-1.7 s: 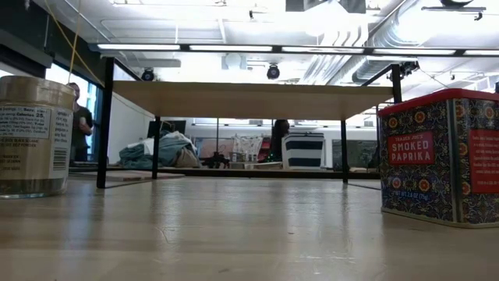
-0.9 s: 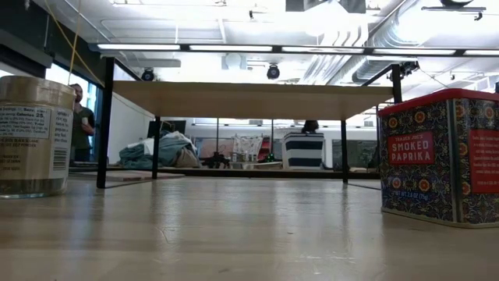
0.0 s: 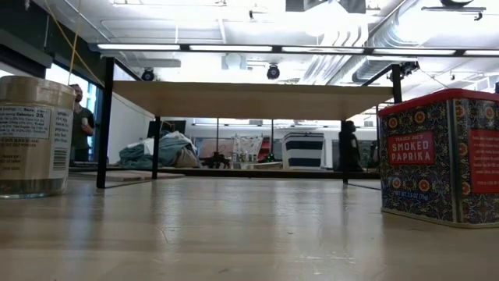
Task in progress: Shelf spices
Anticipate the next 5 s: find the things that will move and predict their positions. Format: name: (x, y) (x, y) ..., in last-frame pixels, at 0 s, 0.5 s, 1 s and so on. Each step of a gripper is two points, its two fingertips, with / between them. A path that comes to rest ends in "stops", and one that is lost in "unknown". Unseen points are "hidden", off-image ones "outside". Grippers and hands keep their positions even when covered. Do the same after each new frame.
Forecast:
taco seasoning packet: hidden hidden (160, 84) (178, 100) (190, 169) (191, 208) stops
robot's left gripper: outside outside (157, 39)/(157, 36) (192, 98)/(193, 90) (206, 70)/(209, 38) outside outside (199, 3)/(199, 2) (215, 68)/(215, 68) (219, 104)/(219, 104) (216, 73)/(216, 73)
robot's right gripper: outside outside outside outside outside outside outside (355, 72)/(355, 72) (313, 102)/(313, 102) (303, 106)/(303, 106) (297, 88)/(297, 88)

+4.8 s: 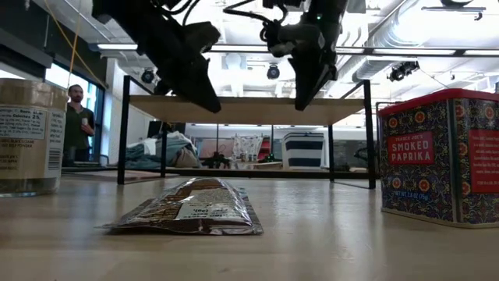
taco seasoning packet: (191, 208) (191, 208) (191, 208) (191, 208) (195, 209) (201, 210) (219, 212) (260, 216) (291, 218) (298, 219) (298, 219)
gold-lidded spice jar: (21, 137) (28, 137) (34, 137) (71, 136) (130, 135) (143, 134) (154, 134) (183, 134) (210, 135) (221, 136) (221, 136)
smoked paprika tin: (448, 158) (448, 158) (448, 158) (448, 158) (448, 158) (448, 158) (448, 158) (443, 158) (433, 158) stops
robot's left gripper: (219, 111)/(219, 111) (105, 38)/(105, 38) outside (26, 127)/(26, 127) (96, 168)/(96, 168) (49, 173)/(49, 173) (85, 184)/(85, 184) (127, 198)/(127, 198) (176, 159)/(176, 159) (136, 166)/(136, 166) (144, 190)/(144, 190)
robot's right gripper: (299, 110)/(299, 110) (313, 43)/(313, 43) (325, 35)/(325, 35) (364, 35)/(364, 35) (485, 50)/(485, 50) outside outside (450, 125)/(450, 125) (398, 105)/(398, 105) (468, 97)/(468, 97) outside

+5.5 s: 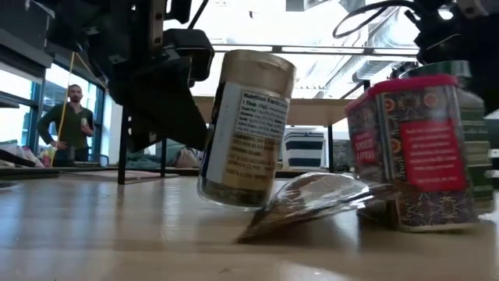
taco seasoning packet: (320, 201) (324, 212) (329, 222) (331, 228) stops
green spice jar: (448, 139) (439, 139) (430, 138) (425, 138) stops
smoked paprika tin: (411, 154) (437, 153) (464, 153) (479, 153) stops
robot's left gripper: (207, 148)/(207, 148) (195, 154)/(195, 154) (211, 121)/(211, 121) (236, 33)/(236, 33) outside outside outside outside (234, 35)/(194, 2) (249, 54)/(202, 28) (294, 9)/outside
robot's right gripper: (437, 133)/(437, 133) (431, 131)/(431, 131) (434, 134)/(434, 134) (406, 84)/(406, 84) outside outside outside outside outside outside outside

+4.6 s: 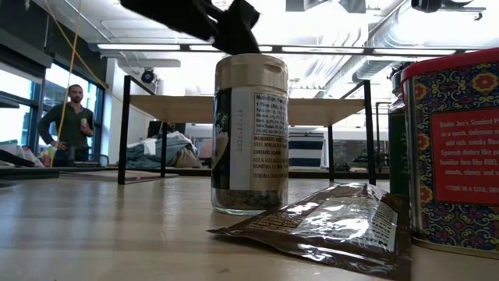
gold-lidded spice jar: (250, 135) (250, 135) (233, 135) (216, 134) (109, 131) (97, 130) (97, 130) (97, 130) (97, 130) (97, 130) (84, 129)
green spice jar: (425, 138) (425, 138) (425, 138) (425, 138) (425, 138) (417, 139) (376, 141) (324, 144) (317, 144) (272, 144) (191, 140)
robot's left gripper: (259, 60)/(213, 38) (290, 37)/(282, 22) (316, 53)/(316, 52) (268, 87)/(268, 87) (210, 99)/(210, 99) (253, 4)/(253, 4) outside outside outside outside outside
robot's right gripper: outside outside outside outside outside (497, 89)/(497, 89) (389, 125)/(389, 125) (306, 92)/(306, 92) (370, 136)/(370, 136) (301, 159)/(301, 159) (233, 104)/(233, 104)

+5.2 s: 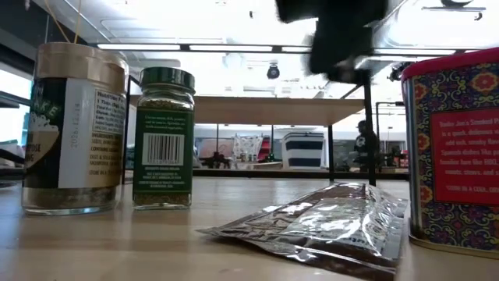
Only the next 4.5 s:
taco seasoning packet: (322, 229) (322, 229) (322, 229) (322, 229) (322, 229) (262, 223) (202, 217) (178, 215) stops
gold-lidded spice jar: (76, 129) (76, 129) (76, 129) (76, 129) (76, 129) (50, 127) (24, 126) (14, 126) stops
green spice jar: (165, 139) (165, 139) (165, 139) (165, 139) (165, 139) (137, 138) (109, 137) (97, 137) stops
smoked paprika tin: (479, 153) (479, 153) (497, 152) hidden hidden hidden hidden hidden hidden hidden
robot's right gripper: (318, 81)/(318, 81) (324, 71)/(324, 71) (424, 113)/(424, 113) (421, 140)/(421, 140) (406, 203)/(406, 203) (326, 218)/(326, 218) (267, 170)/(267, 170) (325, 12)/(325, 12) outside outside

